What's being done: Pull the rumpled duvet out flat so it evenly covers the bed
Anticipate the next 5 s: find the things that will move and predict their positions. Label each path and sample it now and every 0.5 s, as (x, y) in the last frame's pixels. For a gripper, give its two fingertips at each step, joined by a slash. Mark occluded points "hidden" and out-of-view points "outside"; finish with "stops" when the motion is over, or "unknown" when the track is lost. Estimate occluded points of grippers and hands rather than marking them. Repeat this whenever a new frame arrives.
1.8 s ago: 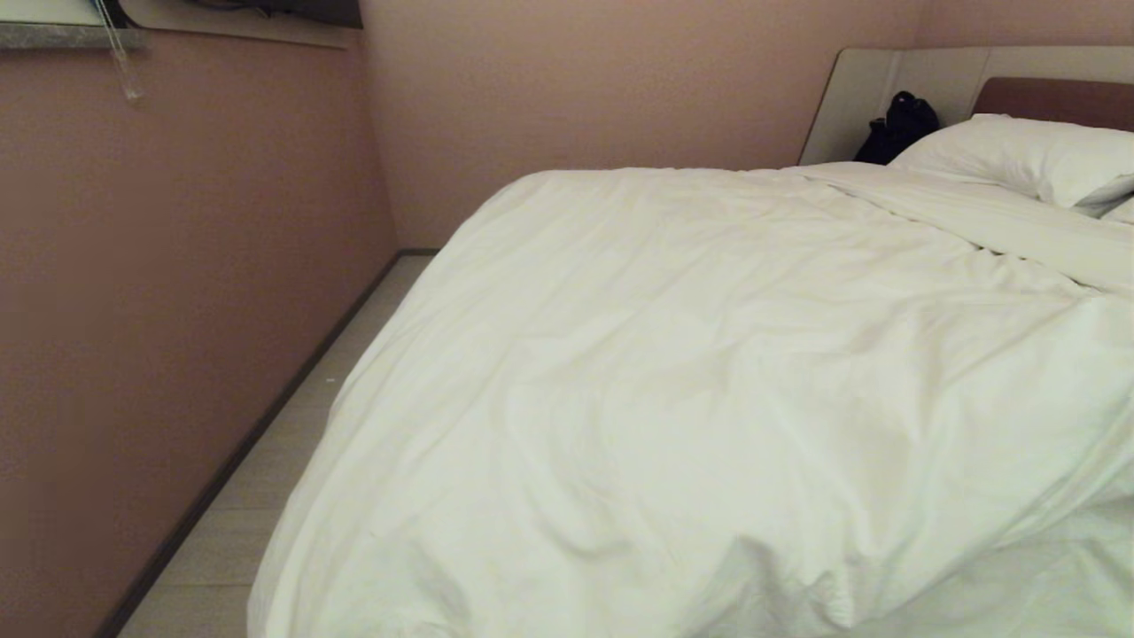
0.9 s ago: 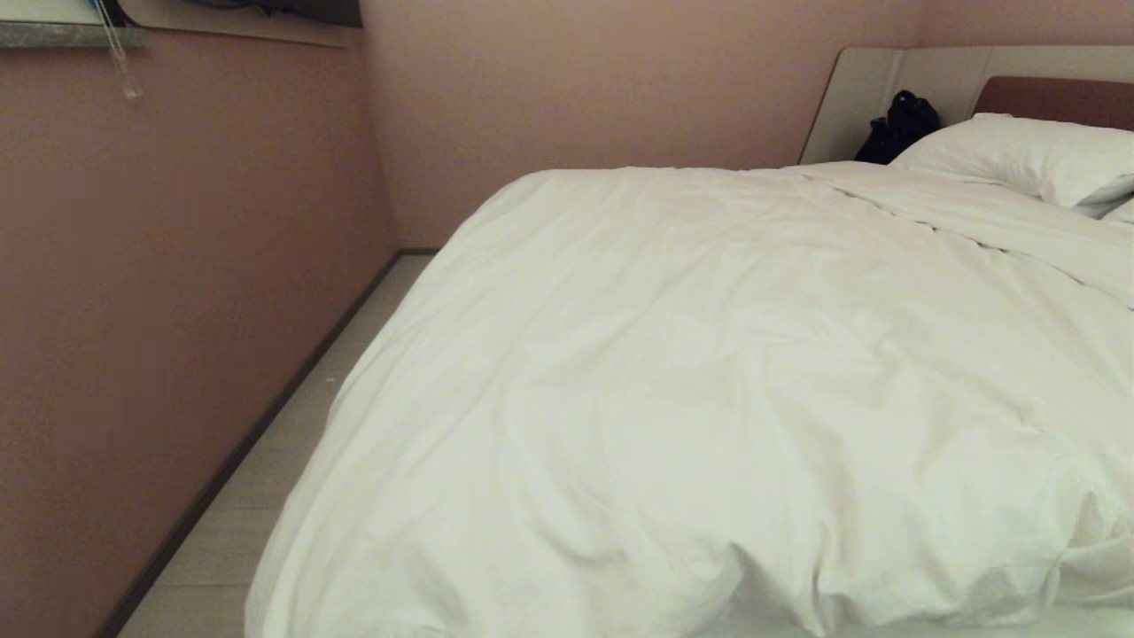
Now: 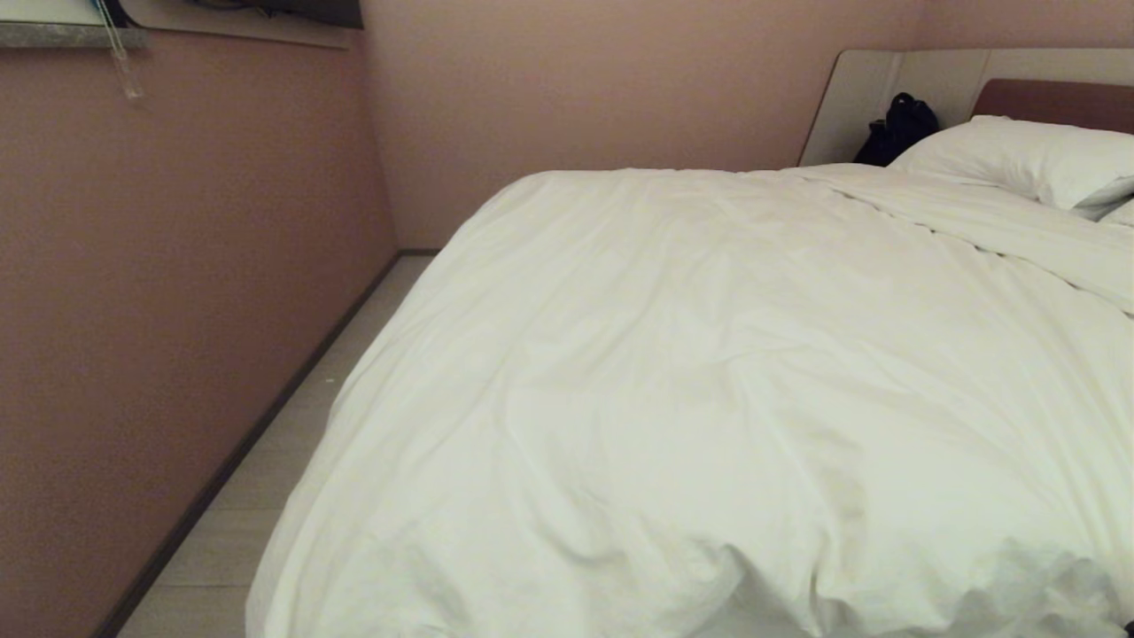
robot's right gripper: (1121, 628)/outside outside outside outside outside outside outside outside outside outside (1007, 596)/(1008, 596)

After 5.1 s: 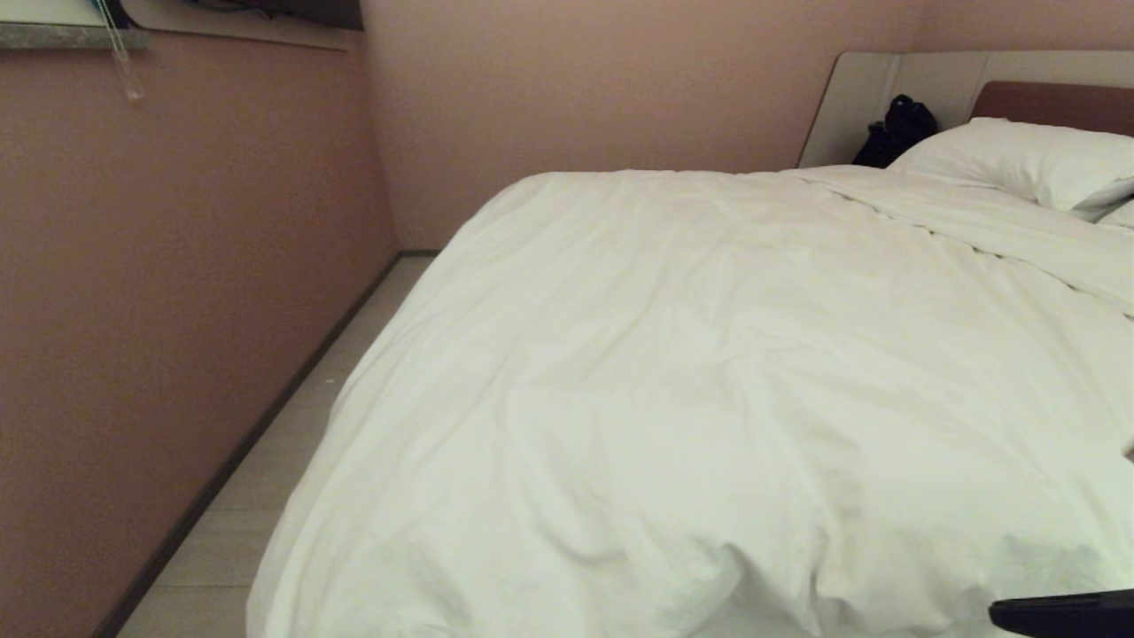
robot's right gripper: (985, 596)/(985, 596) (844, 578)/(844, 578) (805, 579)/(805, 578) (791, 610)/(791, 610) (758, 616)/(758, 615) outside/(746, 605) outside/(726, 603) outside/(712, 571) (674, 623)/(716, 539) (669, 583)/(704, 525) (672, 563)/(693, 531)

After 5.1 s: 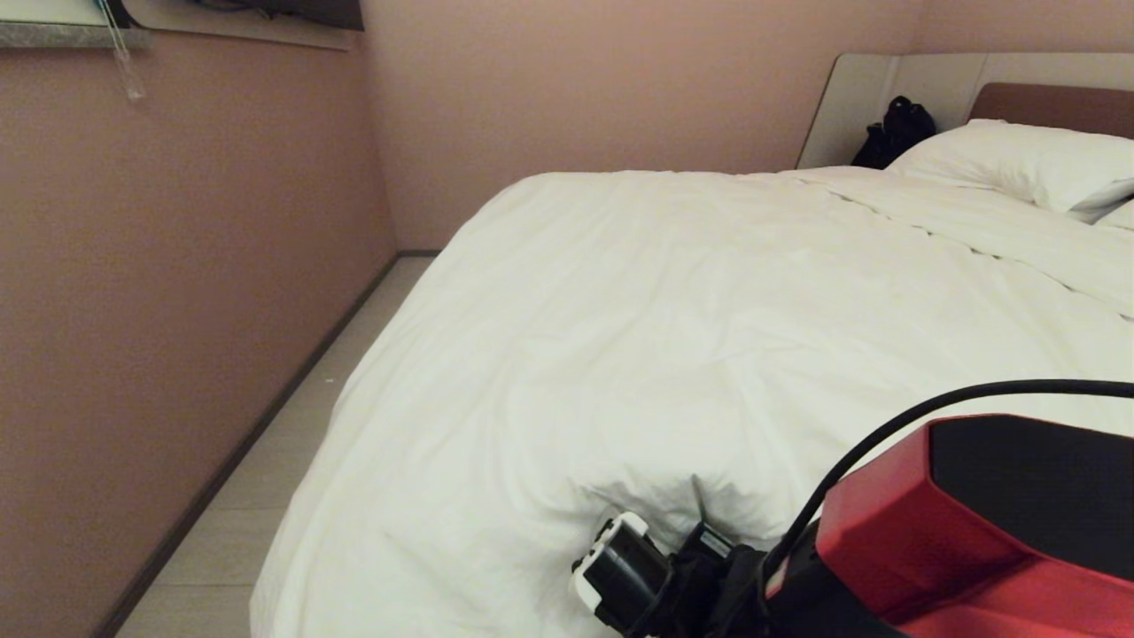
robot's right gripper: (672, 563)/(693, 531) (689, 531)/(693, 525) (703, 532)/(706, 528) (708, 544)/(711, 540) (691, 567)/(729, 516) (681, 575)/(732, 506) (682, 561)/(720, 511) (698, 533)/(698, 533) (705, 510)/(705, 509) (740, 448)/(740, 448) (749, 425)/(749, 425)

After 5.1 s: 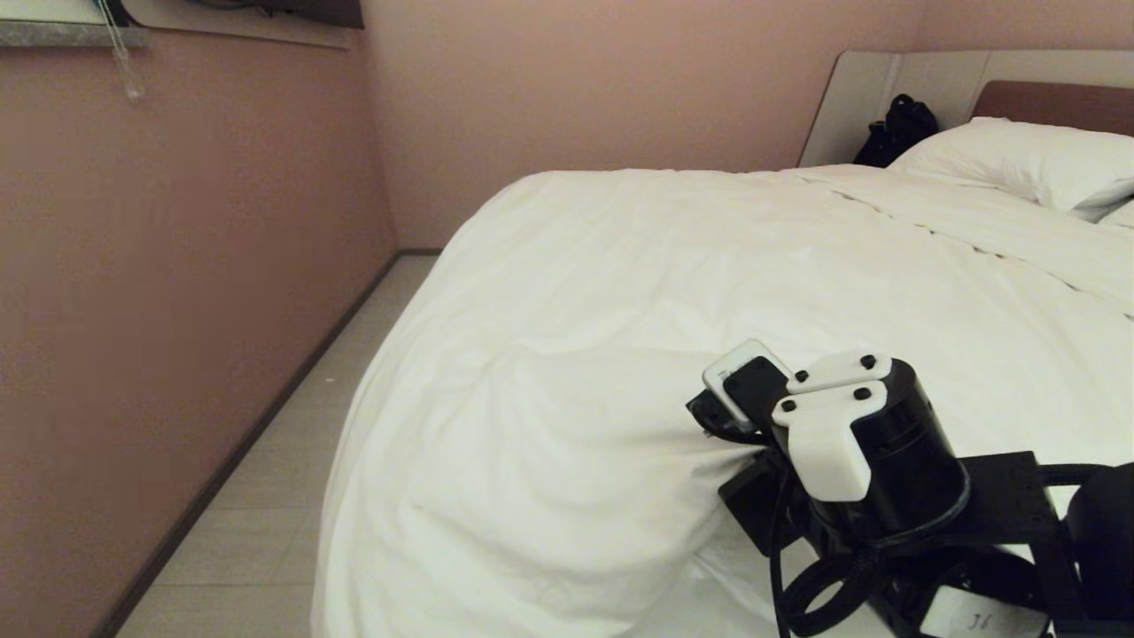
robot's left gripper: outside outside outside outside outside (200, 590)/(202, 589) (296, 580)/(298, 581) (352, 577)/(354, 577) (394, 561)/(432, 579) (412, 563)/(475, 600) (431, 525)/(503, 553)
robot's right gripper: (750, 426)/(750, 425) (752, 431)/(752, 431) (737, 346)/(737, 345) (716, 283)/(716, 282) (731, 234)/(732, 234) (729, 223)/(730, 223) (724, 227)/(724, 227) (714, 239)/(715, 239) stops

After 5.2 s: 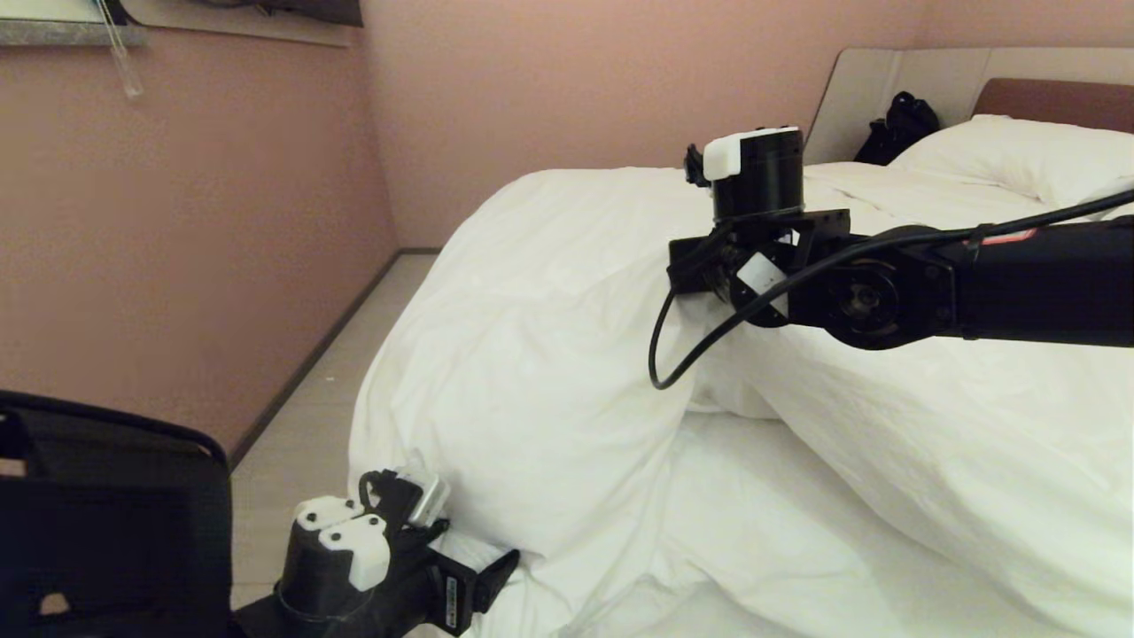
white duvet: (739, 390) (739, 390) (737, 390) (728, 388) (719, 386) (707, 383) (691, 377) (673, 370) stops
robot's left gripper: (435, 524)/(507, 551) (447, 530)/(486, 544) (438, 472)/(441, 473) (374, 393)/(377, 394) (338, 349)/(342, 349) (315, 295)/(319, 295) (310, 258)/(314, 258) (284, 200)/(289, 199) (277, 182)/(281, 181) (277, 173)/(281, 172) (282, 168)/(286, 167)
robot's right gripper: (709, 244)/(709, 244) (708, 247)/(708, 247) (707, 251)/(708, 251) (708, 256)/(708, 256) (708, 224)/(708, 224) (685, 244)/(685, 244) (696, 244)/(696, 244) (718, 229)/(718, 230) (697, 232)/(739, 250) (690, 238)/(773, 281) (874, 338)/(919, 359)

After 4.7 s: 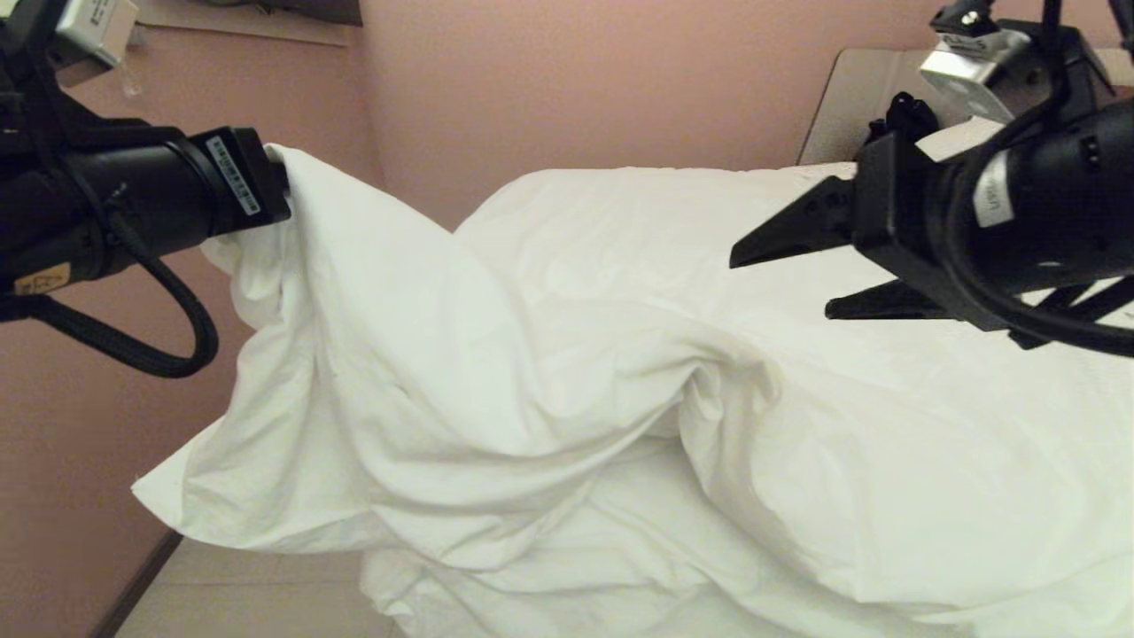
robot's left gripper: (278, 172)/(282, 171) (283, 168)/(287, 167) (276, 143)/(280, 142) (279, 130)/(283, 128) (311, 138)/(315, 137) (327, 126)/(331, 125) (334, 119)/(338, 117) (342, 118)/(346, 117) (342, 102)/(346, 101) (351, 98)/(355, 97) (362, 106)/(365, 105)
robot's right gripper: (727, 246)/(817, 294) (978, 363)/(979, 363) (988, 414)/(988, 414) (755, 330)/(755, 330) (589, 303)/(590, 303) (539, 313)/(559, 311) (487, 316)/(555, 309) (435, 339)/(521, 325) (418, 346)/(505, 331) (443, 339)/(499, 330) (487, 310)/(487, 310)

